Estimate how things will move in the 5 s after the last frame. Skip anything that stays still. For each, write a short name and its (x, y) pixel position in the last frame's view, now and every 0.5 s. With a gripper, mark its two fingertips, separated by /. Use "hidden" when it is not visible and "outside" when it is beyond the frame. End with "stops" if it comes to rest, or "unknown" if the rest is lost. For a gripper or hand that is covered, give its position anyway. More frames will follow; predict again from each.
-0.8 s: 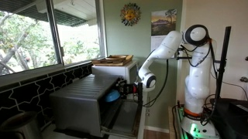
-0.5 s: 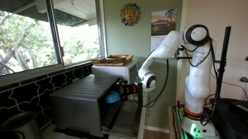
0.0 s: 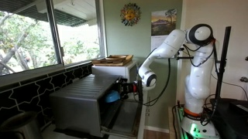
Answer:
gripper: (115, 97)/(114, 85) (117, 98)/(114, 86) (120, 101)/(115, 89) (121, 101)/(115, 90) (116, 95)/(111, 83) (117, 96)/(110, 86) (115, 96)/(108, 87) (113, 99)/(107, 89) (114, 99)/(109, 91) (114, 99)/(111, 95) (113, 97)/(110, 96)

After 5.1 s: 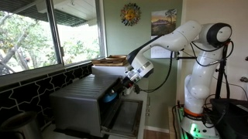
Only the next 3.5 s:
gripper: (113, 96)/(110, 95) (113, 97)/(110, 100) (115, 102)/(112, 107) (118, 102)/(115, 107) (123, 99)/(120, 101) (128, 83)/(125, 82) (129, 73)/(127, 72) (132, 66)/(131, 65)

